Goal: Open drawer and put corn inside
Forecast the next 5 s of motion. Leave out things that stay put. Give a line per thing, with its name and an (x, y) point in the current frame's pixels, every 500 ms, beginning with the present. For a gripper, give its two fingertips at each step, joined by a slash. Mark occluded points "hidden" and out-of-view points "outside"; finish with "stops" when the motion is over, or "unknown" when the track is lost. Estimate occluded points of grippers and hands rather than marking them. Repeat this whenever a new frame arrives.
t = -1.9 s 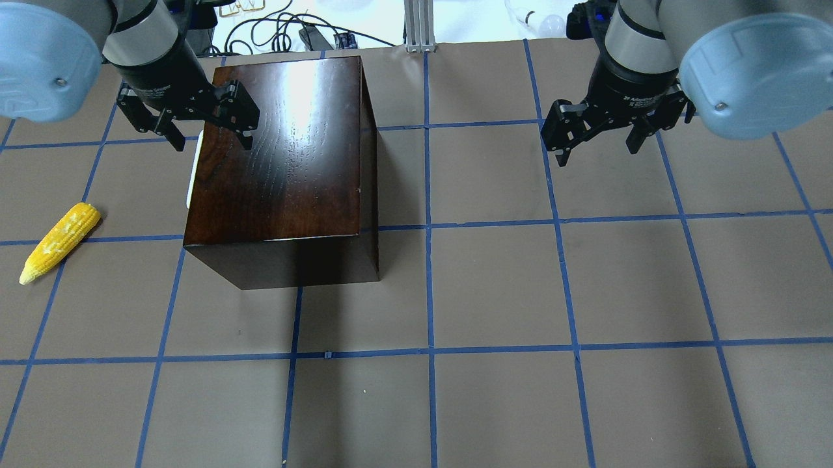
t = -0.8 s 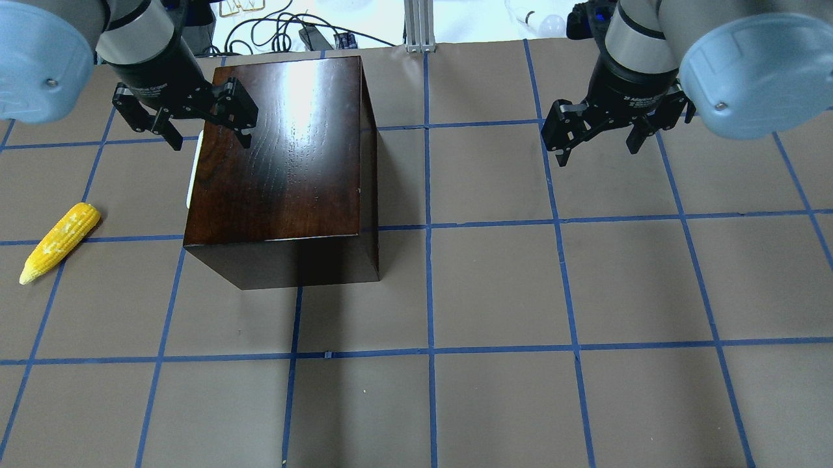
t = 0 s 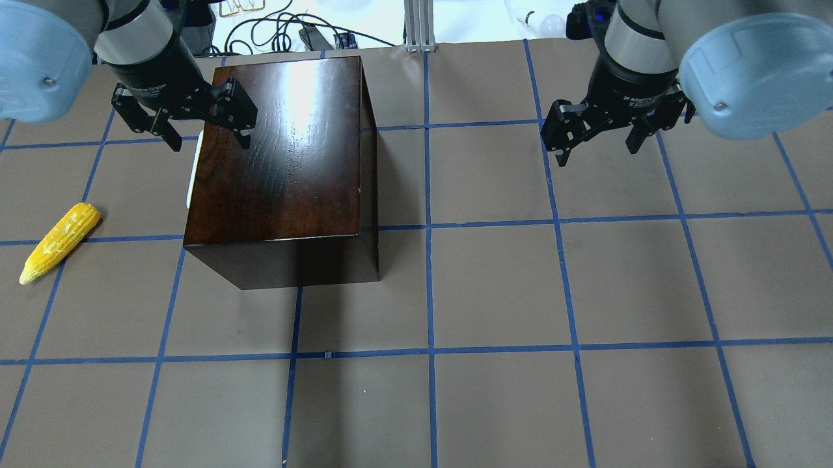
robot's left gripper: (182, 145)/(245, 143) (185, 144)/(247, 141) (170, 143)/(232, 139) (103, 142)/(162, 134) (71, 150)/(123, 144) (90, 159)/(133, 152) (120, 163)/(158, 156) (148, 160)/(182, 151) (166, 157)/(198, 149) (171, 162)/(202, 154) (175, 167)/(206, 159)

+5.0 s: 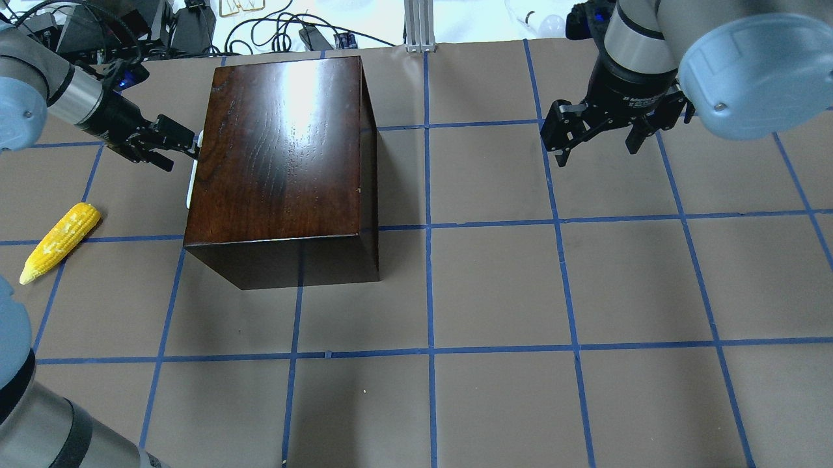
wooden drawer with white handle: (279, 169) (279, 169) (278, 169) (274, 169) (269, 169) (262, 170) (255, 170) (245, 171) (230, 171) (215, 172) (208, 173)
robot's left gripper: (174, 167)/(205, 159) (177, 171)/(208, 162) (177, 169)/(208, 161) (172, 166)/(203, 159) (169, 165)/(199, 159) (163, 162)/(194, 157) (151, 164)/(183, 160) (143, 164)/(174, 162) (128, 160)/(159, 160) (114, 162)/(146, 162) (106, 164)/(138, 164)

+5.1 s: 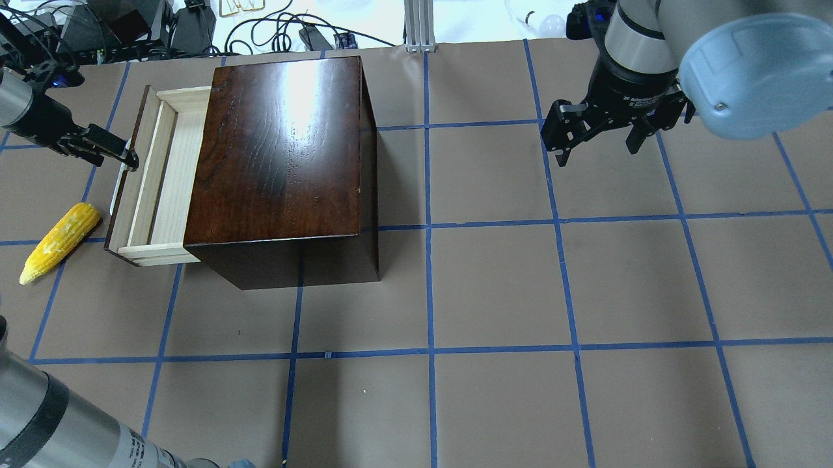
robot's left gripper: (104, 163)/(136, 163) (96, 158)/(128, 159) (67, 158)/(100, 158) (16, 169)/(47, 179) (18, 188)/(41, 206) (36, 211)/(54, 231) (49, 222)/(64, 242) (50, 228)/(66, 248) (54, 230)/(73, 253) (48, 234)/(69, 257) (45, 243)/(54, 253)

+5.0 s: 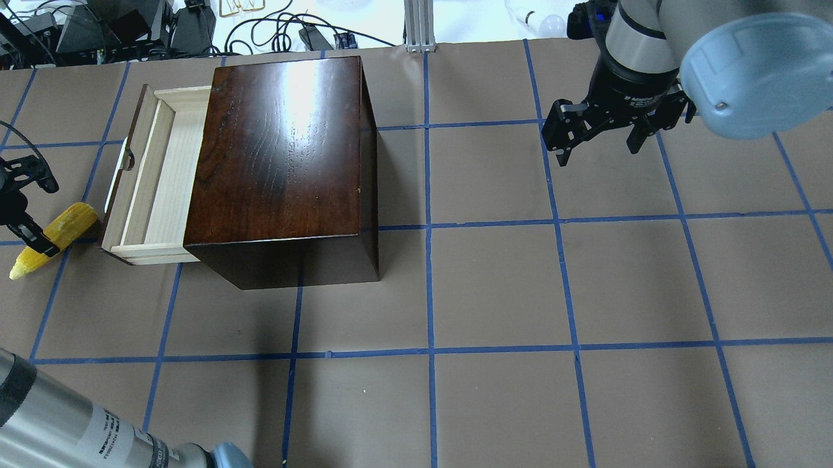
yellow corn cob: (53, 239) (32, 220) (7, 175) (30, 147) (76, 143) (134, 150) (156, 155) (163, 156) (169, 157) (171, 161) (173, 169)
robot's left gripper: (45, 243)/(54, 253) (9, 218)/(20, 228) outside/(7, 183) (17, 152)/(30, 155) (88, 141)/(101, 142) (138, 158)/(151, 159) (150, 166)/(163, 166) (157, 166)/(169, 166) (165, 168)/(177, 167) (158, 170)/(187, 168) (138, 158)/(185, 155)

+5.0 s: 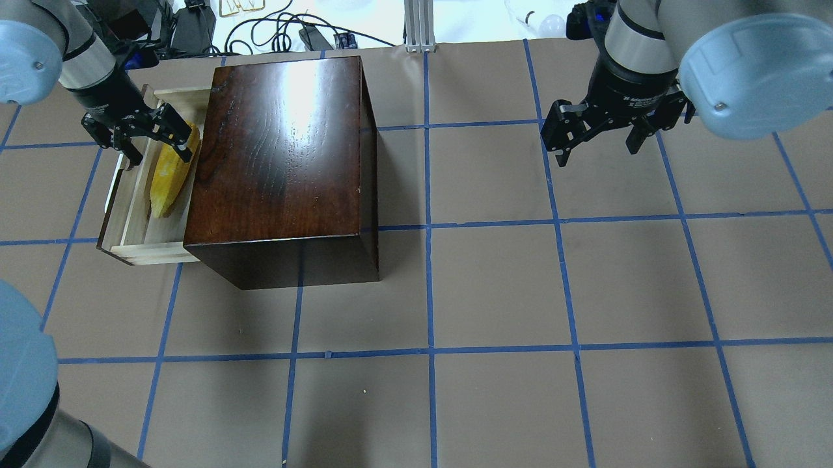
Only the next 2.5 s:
robot's left gripper: (139, 158)/(185, 155) (125, 132)/(178, 126) (146, 117)/(204, 108) (190, 122)/(249, 115) (213, 143)/(272, 139) (208, 164)/(269, 161)

